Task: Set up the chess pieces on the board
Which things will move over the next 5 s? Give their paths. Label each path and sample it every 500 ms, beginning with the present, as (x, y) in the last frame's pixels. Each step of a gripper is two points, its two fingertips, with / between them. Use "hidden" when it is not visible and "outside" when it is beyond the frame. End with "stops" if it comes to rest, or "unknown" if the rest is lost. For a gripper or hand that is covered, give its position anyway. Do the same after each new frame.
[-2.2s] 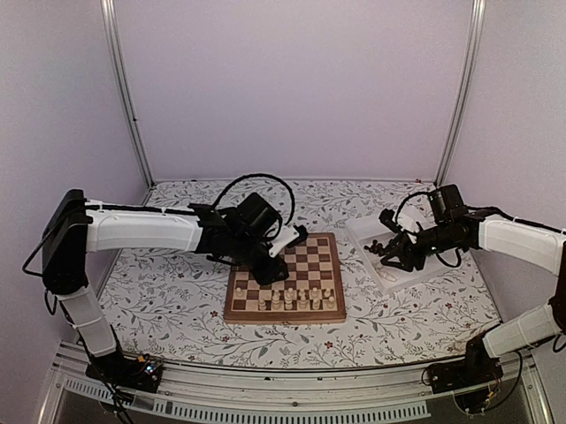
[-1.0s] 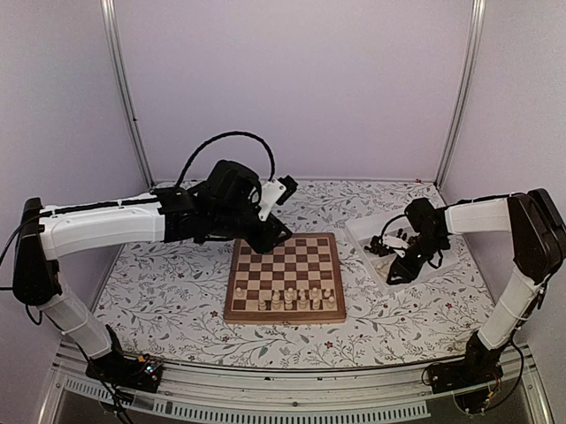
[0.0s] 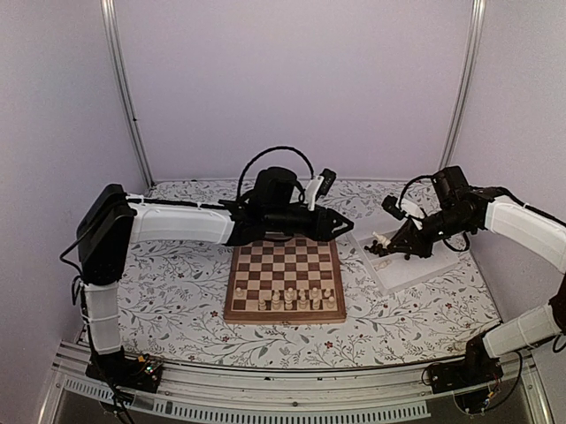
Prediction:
white chess pawn: (381, 239) (375, 242) (375, 243) (370, 242) (350, 241) (285, 257) hidden (264, 292) stops
white chess knight: (379, 264) (379, 264) (379, 264) (379, 264) (379, 264) (371, 256) (371, 256) (371, 256) (371, 256) (363, 249) (347, 244)
robot's left gripper: (341, 222)/(351, 225) (362, 231)/(368, 231) (367, 233)/(371, 234) (368, 236)/(371, 236) (346, 232)/(348, 233) (269, 266)/(271, 268) (263, 285)/(265, 287) (267, 289)/(269, 292) (265, 287)/(270, 293) (276, 248)/(285, 257) (319, 219)/(330, 225)
robot's right gripper: (389, 248)/(390, 245) (381, 250)/(382, 247) (381, 250)/(381, 247) (380, 250)/(381, 247) (379, 254)/(379, 250) (375, 261)/(375, 258) (375, 262)/(376, 259) (375, 262)/(376, 259) (375, 262)/(376, 259) (372, 260)/(372, 257) (349, 246)/(349, 242)

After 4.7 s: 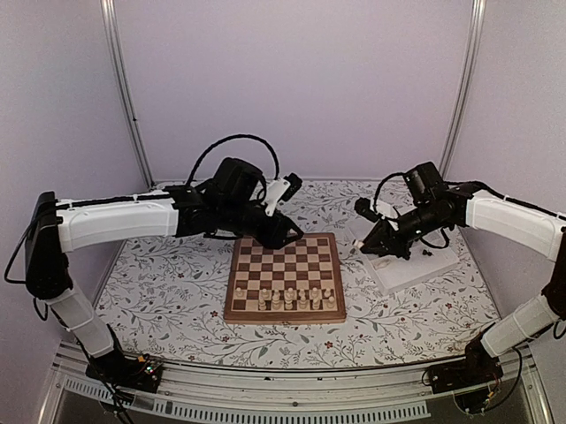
white chess knight: (358, 245) (341, 243) (341, 244) (340, 238) (338, 216) (339, 204) (339, 205) (338, 208) (321, 233) (309, 260) (309, 273)
robot's left gripper: (290, 227)/(301, 235) (326, 229)/(335, 234) (335, 241)/(340, 243) (339, 243)/(341, 244) (329, 208)/(331, 210) (333, 204)/(335, 205) (333, 204)/(335, 206) (334, 203)/(339, 207) (271, 187)/(286, 194) (235, 221)/(251, 225) (232, 222)/(248, 226)
robot's right gripper: (363, 250)/(363, 247) (346, 248)/(346, 244) (343, 249)/(343, 245) (344, 251)/(344, 242) (358, 193)/(357, 186) (342, 211)/(336, 211) (341, 209)/(337, 209) (341, 203)/(340, 203) (319, 213)/(321, 210) (310, 266)/(311, 261) (309, 278)/(310, 268)

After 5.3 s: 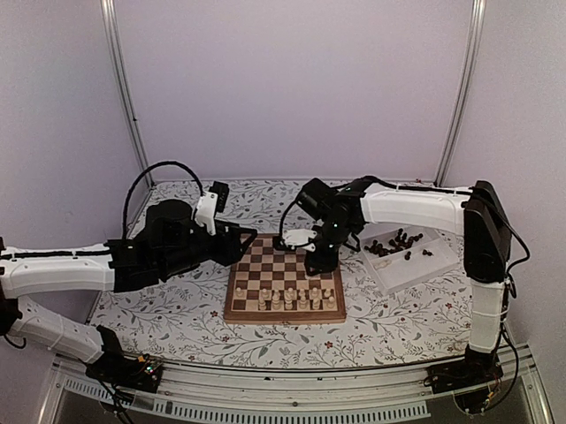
white chess knight: (309, 273) (309, 273) (309, 273) (299, 276) (274, 285) (249, 293) (246, 300) stops
robot's left gripper: (239, 227)/(256, 233) (286, 241)/(301, 251) (301, 265)/(311, 273) (307, 271)/(310, 273) (297, 260)/(299, 261) (247, 287)/(249, 288) (246, 294)/(248, 295) (248, 299)/(250, 300) (246, 299)/(254, 305) (258, 257)/(270, 266) (310, 224)/(321, 232)
robot's right gripper: (311, 273)/(313, 261) (376, 250)/(380, 240) (376, 249)/(380, 238) (375, 250)/(380, 240) (374, 251)/(379, 241) (374, 253)/(378, 243) (374, 253)/(378, 243) (374, 253)/(378, 243) (374, 253)/(378, 243) (392, 244)/(397, 236) (399, 265)/(402, 256)

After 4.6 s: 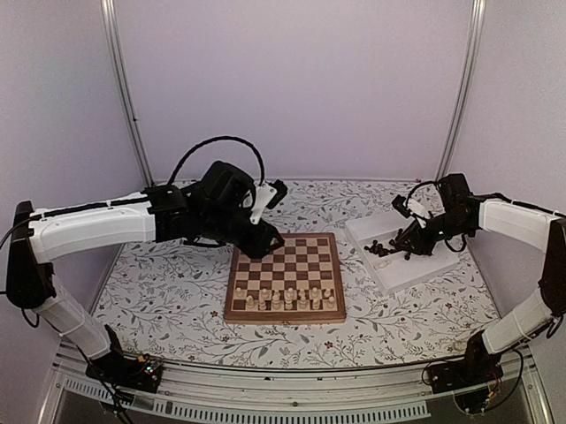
white chess rook: (384, 263) (384, 263) (383, 264) (383, 265) (383, 267) (382, 270) (380, 269) (380, 269) (379, 261) (377, 250) (375, 240)
robot's left gripper: (271, 236)/(283, 244) (313, 226)/(325, 234) (314, 221)/(326, 228) (314, 225)/(325, 232) (314, 228)/(326, 234) (314, 230)/(325, 237) (311, 237)/(322, 244) (310, 240)/(321, 246) (317, 234)/(328, 240) (342, 229)/(352, 232) (366, 232)/(373, 234)
robot's right gripper: (396, 246)/(401, 239) (399, 267)/(402, 257) (393, 270)/(393, 258) (386, 274)/(386, 261) (389, 277)/(388, 266) (387, 272)/(386, 261) (383, 276)/(380, 264) (386, 276)/(384, 271) (395, 269)/(395, 265) (382, 240)/(382, 236) (375, 243)/(375, 239)

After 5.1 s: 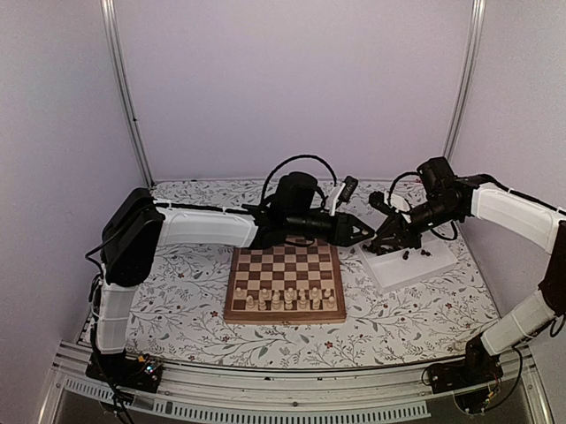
white chess rook: (374, 237) (366, 238) (320, 249) (244, 286) (241, 293) (238, 299) (236, 304) stops
robot's left gripper: (366, 232)/(373, 234) (368, 232)/(371, 233) (319, 219)/(321, 220) (236, 285)/(239, 287) (234, 294)/(238, 296) (237, 300)/(240, 302) (232, 301)/(244, 306) (246, 255)/(262, 262) (278, 246)/(290, 248) (297, 255)/(306, 254) (307, 256)/(313, 254)
robot's right gripper: (376, 241)/(376, 237) (376, 243)/(376, 239) (374, 250)/(375, 246) (369, 251)/(369, 247) (367, 251)/(368, 247) (368, 251)/(368, 247) (367, 251)/(368, 247) (343, 266)/(343, 261) (321, 263)/(320, 257) (311, 256)/(311, 250) (313, 258)/(312, 253)

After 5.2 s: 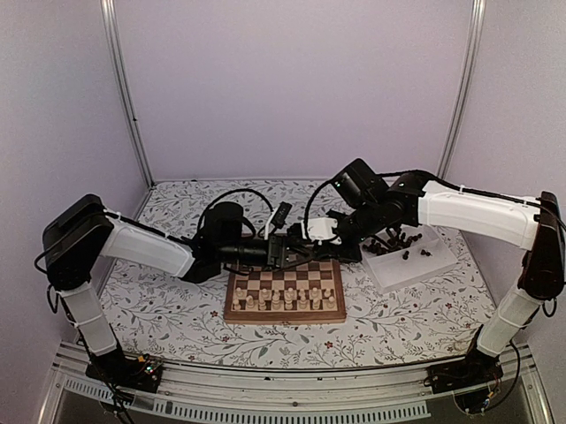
white chess pawn: hidden hidden hidden (311, 286) (312, 285) (312, 285) (312, 285) (312, 286) (309, 284) (299, 272) (289, 261)
robot's left gripper: (311, 257)/(314, 255) (314, 258)/(315, 256) (314, 255)/(314, 254) (306, 246)/(308, 244) (294, 226)/(301, 227) (311, 268)/(319, 269) (308, 274)/(317, 275) (309, 279)/(317, 280) (310, 284)/(316, 284) (314, 279)/(316, 279) (301, 262)/(303, 262)
robot's right gripper: (314, 260)/(313, 254) (315, 262)/(314, 256) (315, 264)/(313, 252) (331, 247)/(330, 235) (340, 256)/(340, 246) (353, 260)/(354, 251) stops

